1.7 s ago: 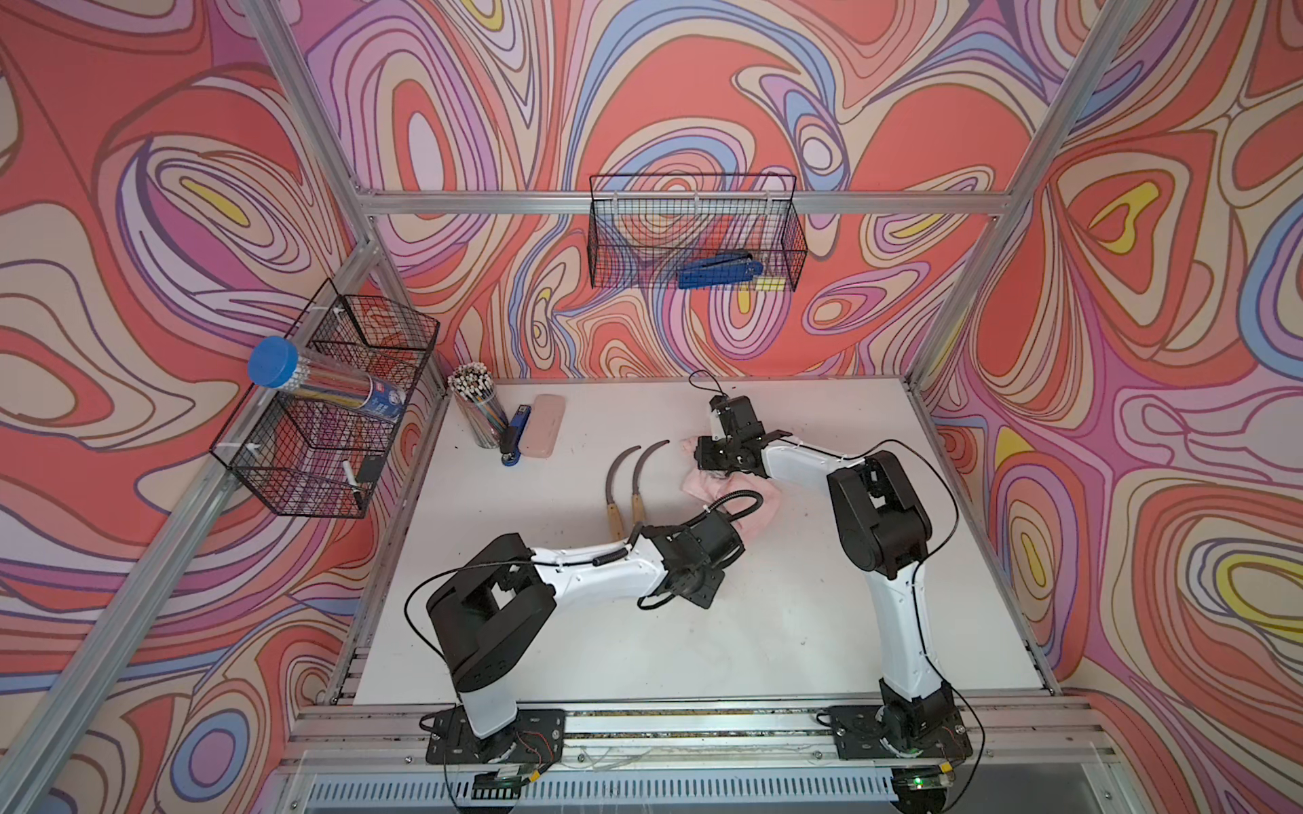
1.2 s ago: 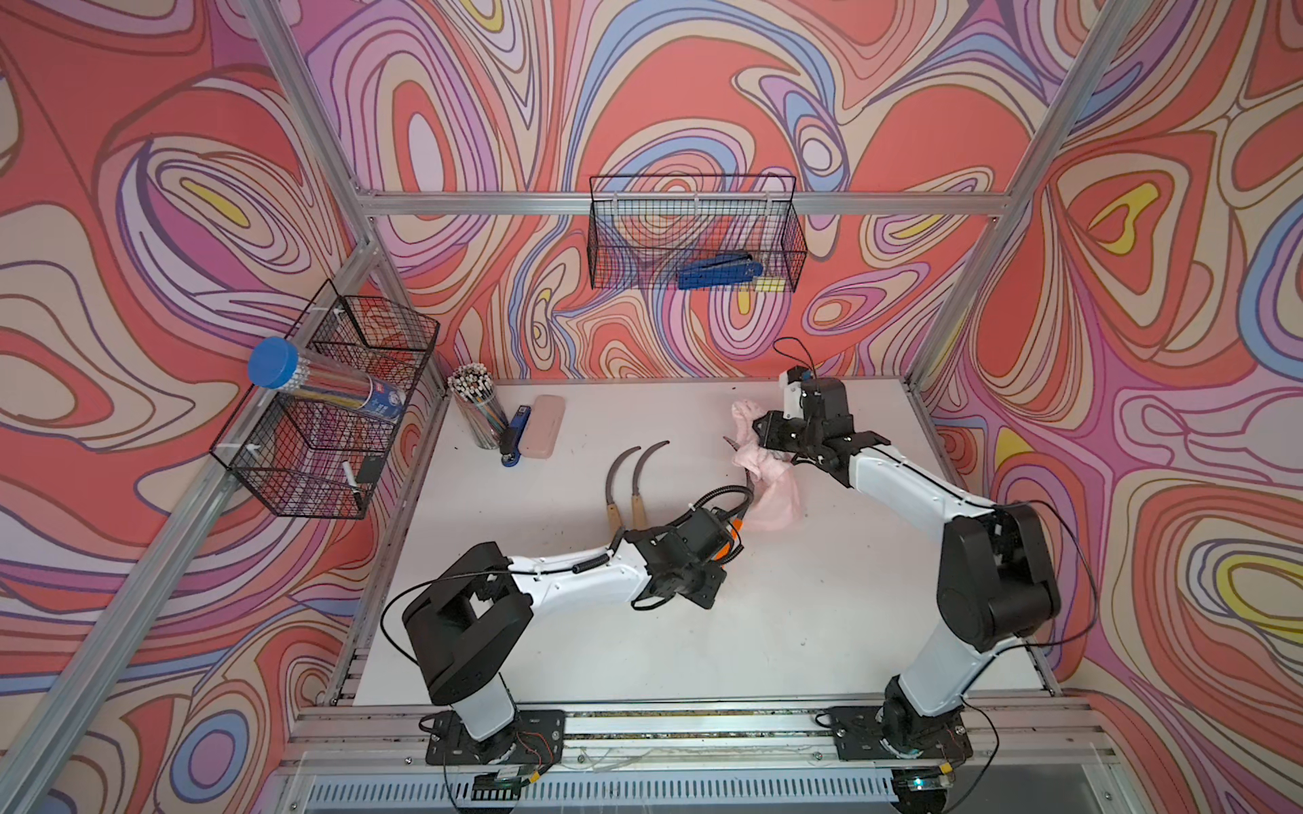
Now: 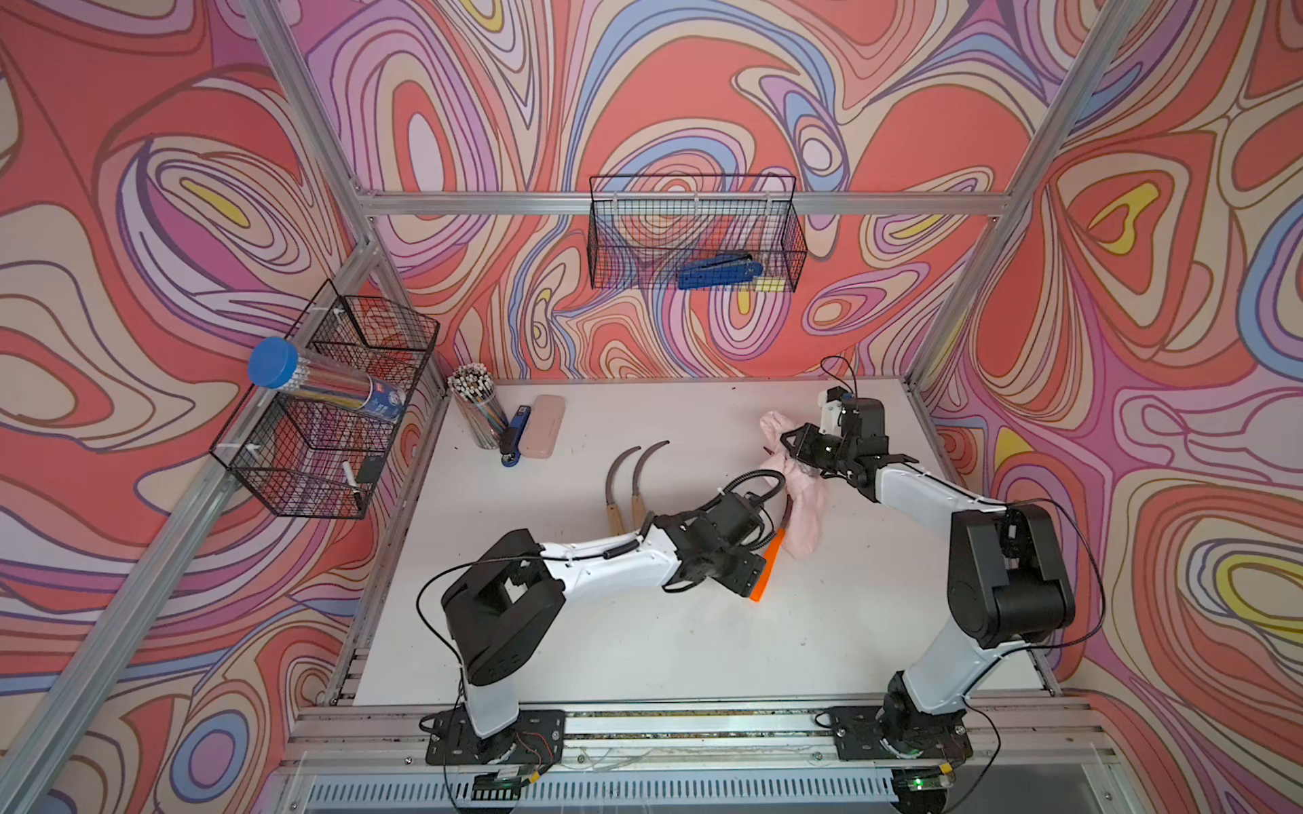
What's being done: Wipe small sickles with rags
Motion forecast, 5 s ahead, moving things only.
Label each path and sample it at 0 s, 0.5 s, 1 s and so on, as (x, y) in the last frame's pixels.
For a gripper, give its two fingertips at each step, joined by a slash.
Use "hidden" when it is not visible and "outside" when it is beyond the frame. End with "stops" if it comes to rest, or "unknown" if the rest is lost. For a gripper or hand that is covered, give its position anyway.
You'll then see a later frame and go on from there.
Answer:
pink rag: (798, 484) (792, 473) (791, 471) (796, 474) (805, 474) (813, 477) (816, 484) (814, 466) (782, 497) (784, 538) (790, 564)
orange-handled sickle: (776, 541) (780, 530) (783, 527) (785, 532) (777, 531) (764, 527) (761, 531) (757, 521) (734, 535) (713, 521) (718, 507)
robot's left gripper: (726, 555)/(759, 575) (737, 571)/(770, 599) (754, 576)/(773, 594) (754, 577)/(765, 586) (736, 582)/(746, 590) (732, 575)/(740, 580) (718, 588)/(726, 593) (713, 575)/(721, 580) (707, 568)/(715, 572) (689, 549)/(698, 552) (698, 559)/(707, 562)
robot's right gripper: (782, 438)/(786, 440) (780, 439)/(784, 441) (780, 439)/(784, 441) (779, 442)/(783, 444) (800, 439)/(804, 442) (821, 420)/(825, 422) (821, 431)/(825, 434) (821, 412)/(825, 416) (778, 438)/(782, 440) (783, 508)/(788, 510) (790, 516)/(794, 517)

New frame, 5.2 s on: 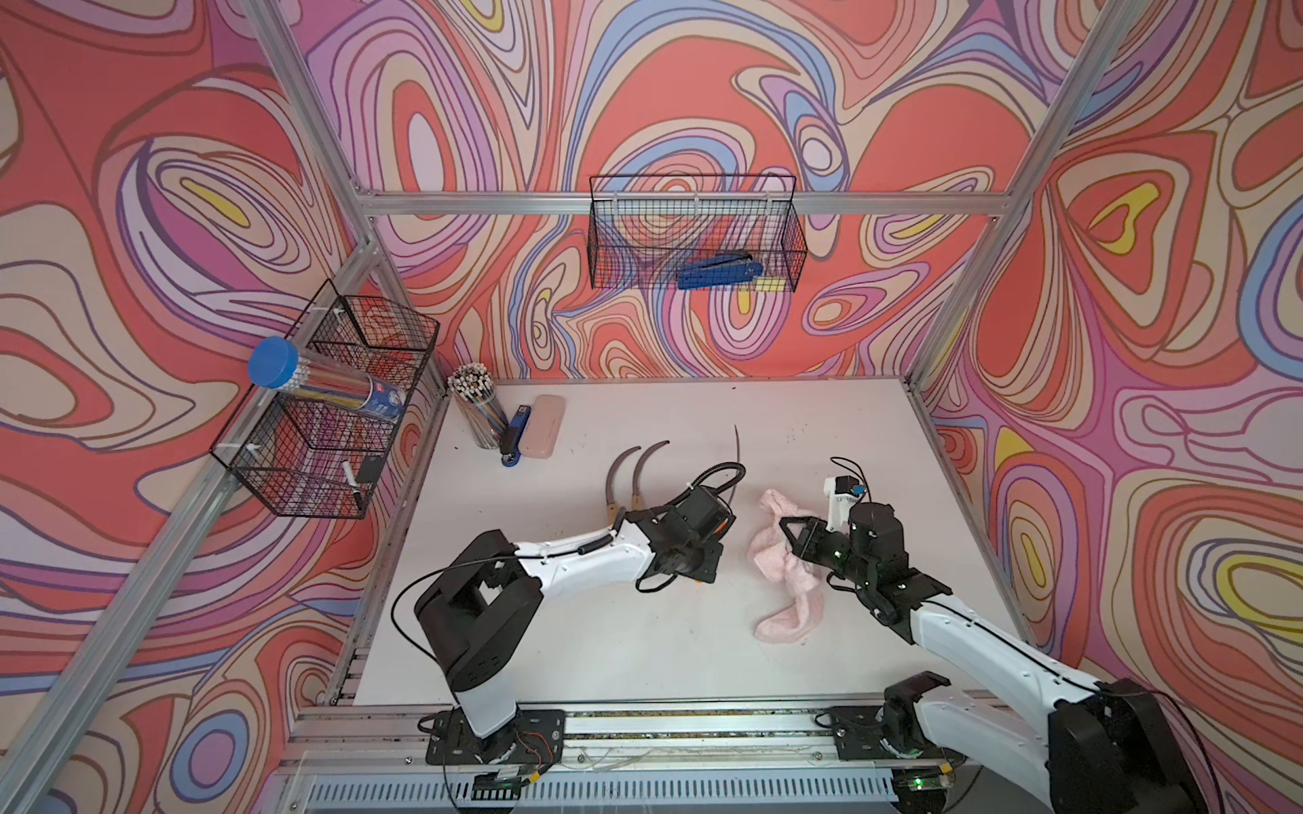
pink rag: (788, 568) (800, 556) (807, 552) (808, 551) (808, 551) (808, 551) (806, 551) (805, 544) (785, 539) (759, 520) (729, 507)
orange-handled sickle: (727, 507) (723, 527) (720, 534) (722, 529) (725, 523) (728, 523) (731, 527) (726, 519) (722, 505) (711, 499) (702, 499)
robot's left gripper: (701, 560)/(710, 562) (709, 566)/(718, 568) (692, 564)/(721, 572) (706, 560)/(739, 578) (692, 561)/(716, 577) (698, 566)/(712, 576) (700, 571)/(712, 579) (709, 561)/(721, 565) (705, 550)/(712, 548) (704, 542)/(711, 539) (699, 537)/(705, 533)
robot's right gripper: (782, 521)/(787, 523) (801, 507)/(807, 510) (812, 499)/(817, 501) (811, 500)/(817, 502) (811, 499)/(817, 501) (810, 499)/(816, 501) (808, 499)/(814, 501) (808, 497)/(813, 498) (779, 505)/(784, 504) (752, 474)/(755, 474) (724, 462)/(727, 461)

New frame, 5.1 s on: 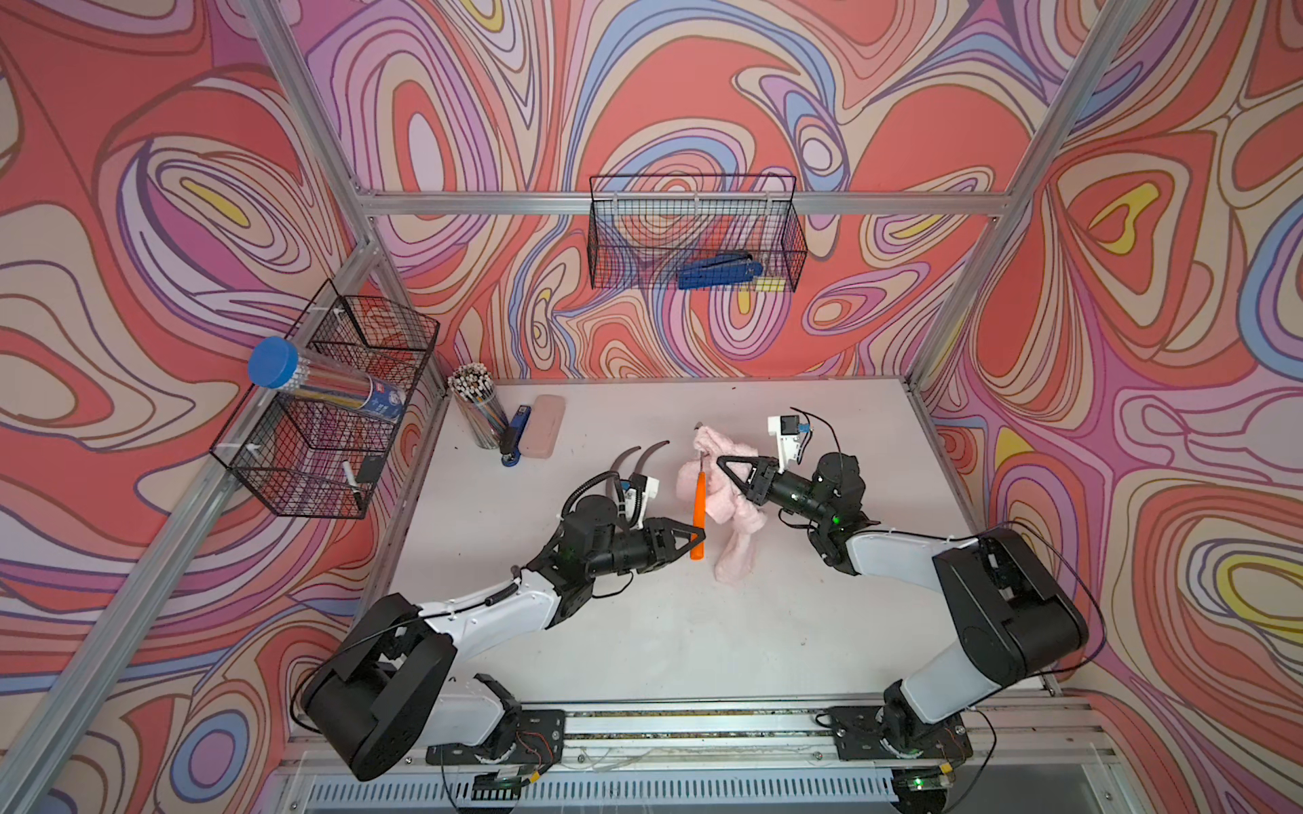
pink rag: (723, 505) (712, 504) (706, 476) (708, 476) (722, 502) (736, 530) (729, 517) (716, 493) (711, 488) stops
orange-handled sickle: (700, 499) (691, 497) (687, 500) (686, 506) (678, 497) (670, 486) stops
robot's left gripper: (698, 539)/(704, 535) (688, 536)/(696, 532) (684, 539)/(691, 535) (679, 543)/(687, 539) (673, 536)/(681, 533) (662, 524)/(670, 520) stops
robot's right gripper: (718, 460)/(720, 459) (707, 473)/(710, 472) (694, 429)/(697, 429) (701, 436)/(705, 436) (715, 434)/(718, 433) (730, 486)/(734, 485) (696, 461)/(700, 460) (688, 430)/(693, 430) (691, 446)/(695, 446) (692, 469)/(695, 467) (676, 456)/(681, 455)

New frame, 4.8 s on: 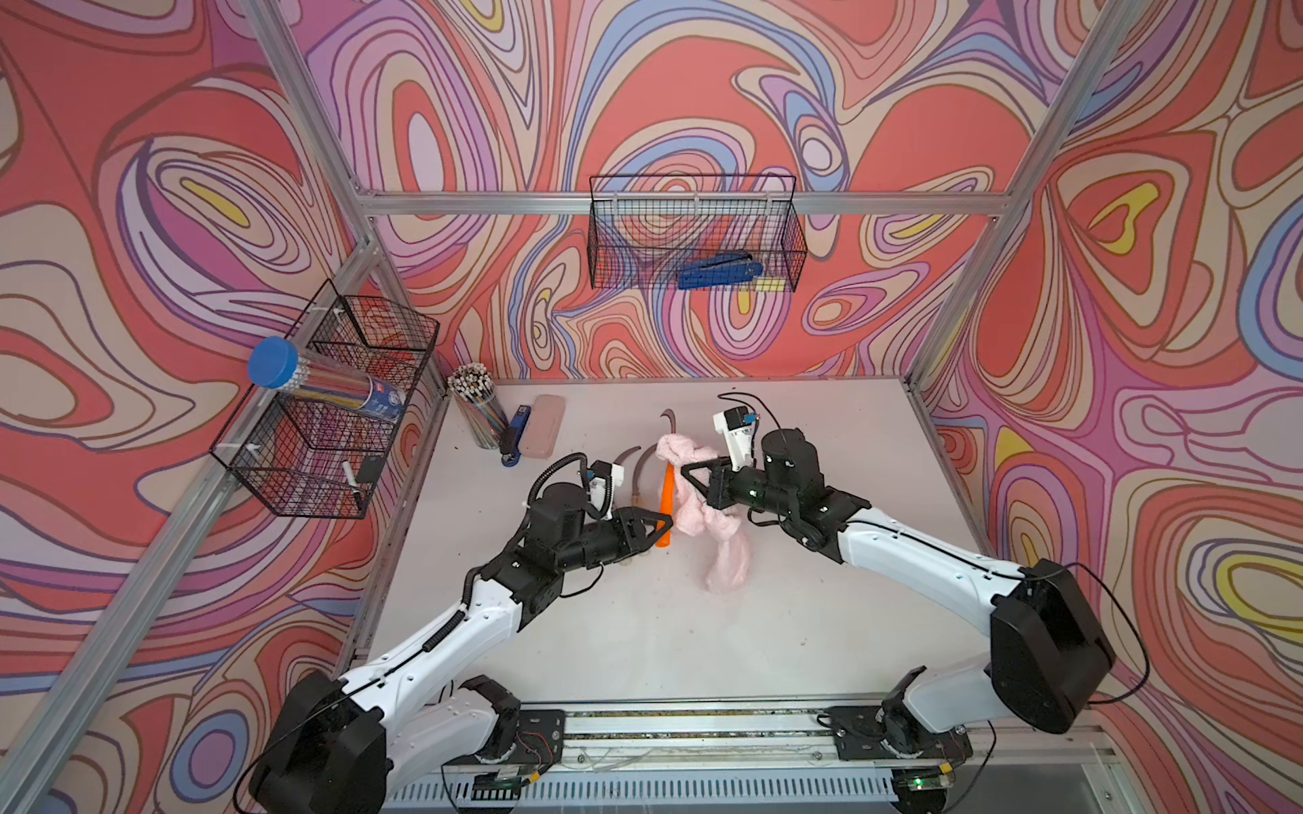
pink rag: (708, 511) (700, 462) (706, 472) (707, 475) (709, 493) (708, 521) (701, 542) (697, 549) (680, 571) (694, 550) (689, 509)
orange-handled sickle: (668, 484) (668, 484) (674, 482) (674, 482) (671, 479) (670, 477) (668, 478) (661, 471) (649, 463) stops
robot's left gripper: (663, 526)/(671, 522) (664, 524)/(671, 520) (670, 523)/(676, 519) (670, 522)/(677, 518) (666, 521)/(673, 517) (666, 519)/(673, 515) (666, 518)/(674, 513) (659, 513)/(666, 508) (648, 503)/(654, 498) stops
robot's right gripper: (683, 469)/(687, 468) (680, 421)/(685, 421) (682, 429)/(687, 429) (684, 431)/(688, 431) (688, 440)/(692, 439) (686, 493)/(690, 490) (676, 512)/(680, 509) (676, 518)/(680, 515) (653, 532)/(658, 530) (658, 526)/(662, 524) (660, 471)/(665, 469)

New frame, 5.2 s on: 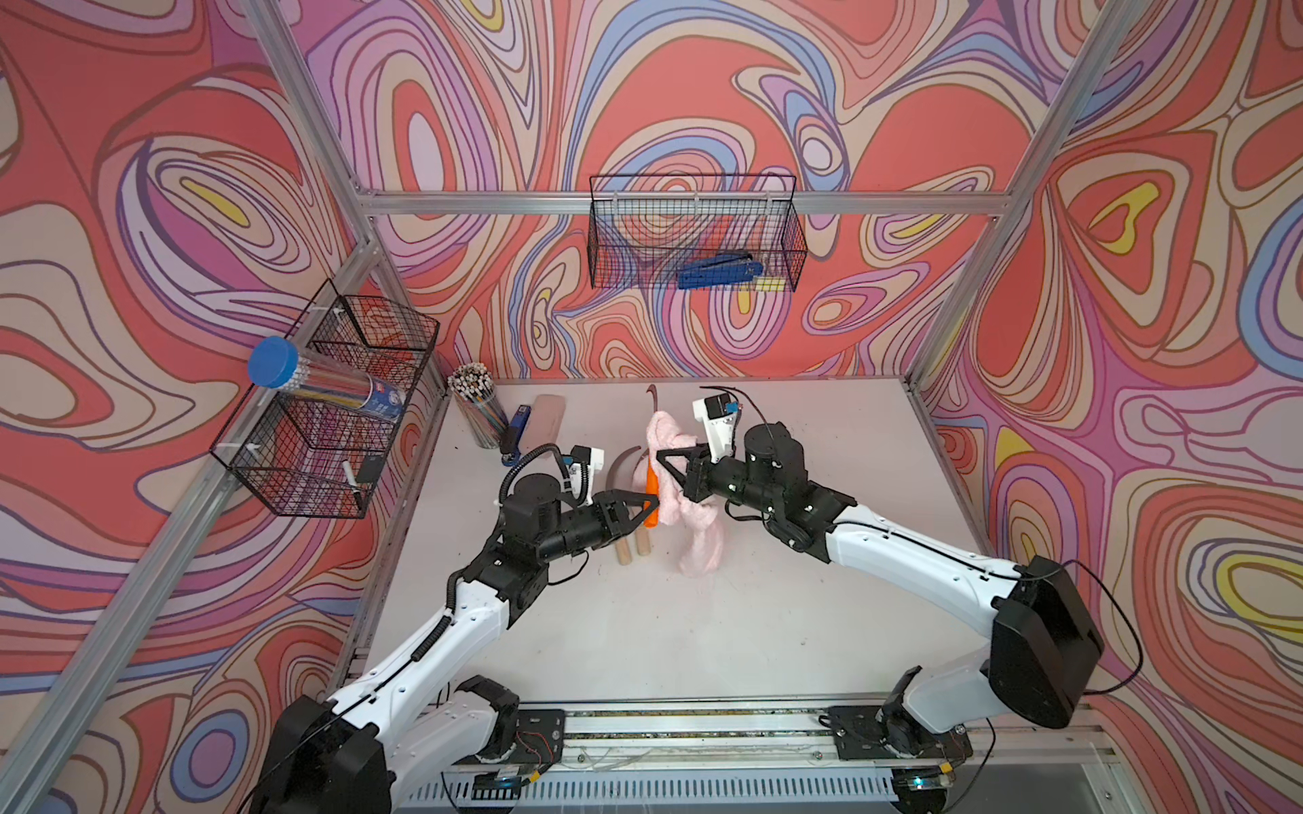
pink rag: (684, 492) (685, 523) (686, 554) (683, 525) (678, 482) (683, 525) (676, 571) (666, 586) (665, 581) (680, 570) (723, 539)
robot's right gripper: (659, 455)/(663, 453) (658, 473)/(662, 472) (659, 528)/(663, 525) (658, 493)/(662, 491) (647, 445)/(652, 444) (651, 495)/(655, 492) (659, 535)/(663, 532) (644, 562)/(647, 559) (630, 553)/(634, 550) (655, 533)/(659, 529) (715, 499)/(719, 497)

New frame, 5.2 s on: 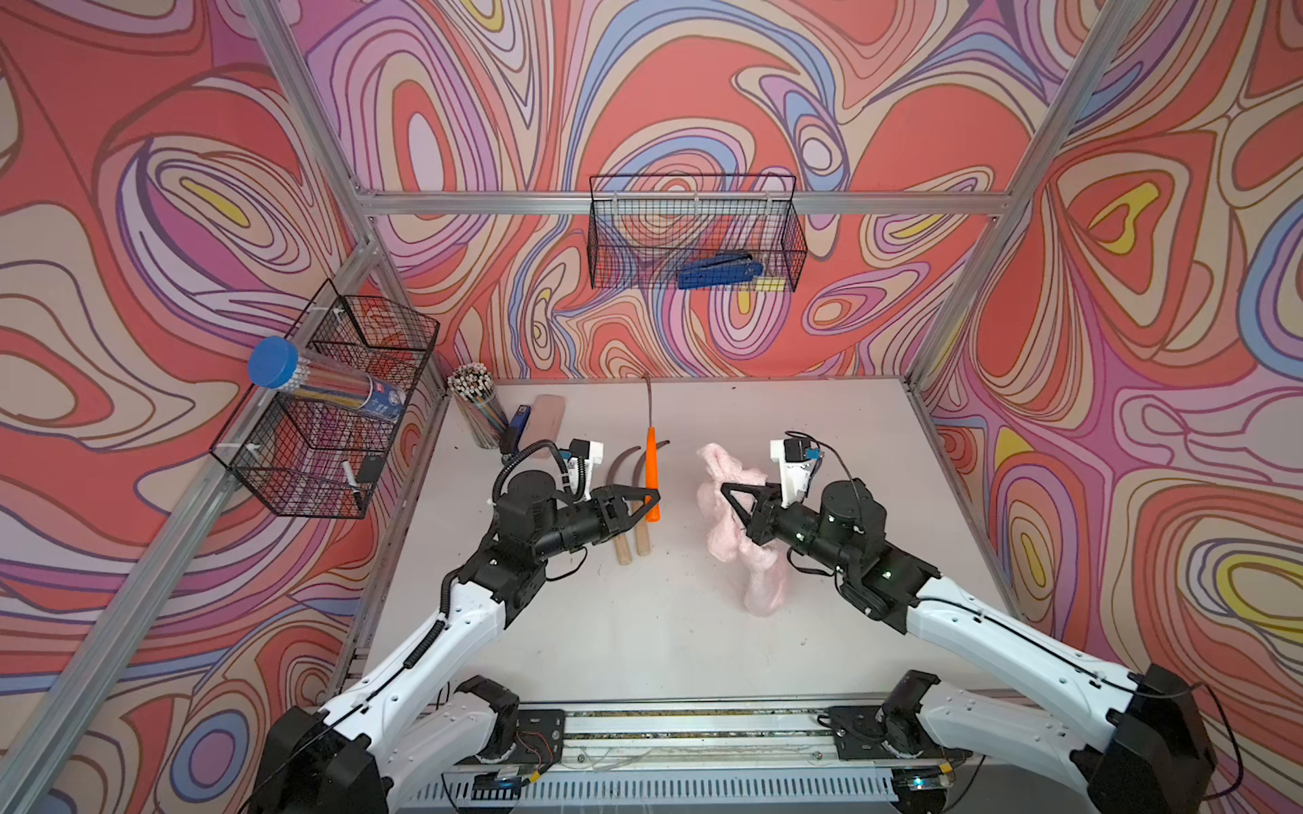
pink rag: (741, 527) (723, 497) (706, 468) (699, 462) (696, 465) (684, 517) (700, 490) (695, 451) (696, 448) (701, 446) (704, 425)
orange-handled sickle: (651, 456) (659, 469) (666, 482) (671, 489) (671, 489) (660, 472) stops
robot's left gripper: (653, 500)/(659, 496) (660, 516)/(665, 513) (667, 525)/(673, 521) (668, 528)/(673, 525) (667, 531)/(672, 528) (655, 519)/(662, 517) stops
robot's right gripper: (723, 487)/(727, 485) (683, 453)/(688, 451) (686, 420)/(690, 419) (685, 420)/(689, 420) (684, 423)/(688, 423) (654, 478)/(658, 477) (676, 453)/(680, 452) (676, 405)/(680, 405) (675, 405)/(680, 405) (686, 406)/(690, 407) (690, 385)/(695, 385)

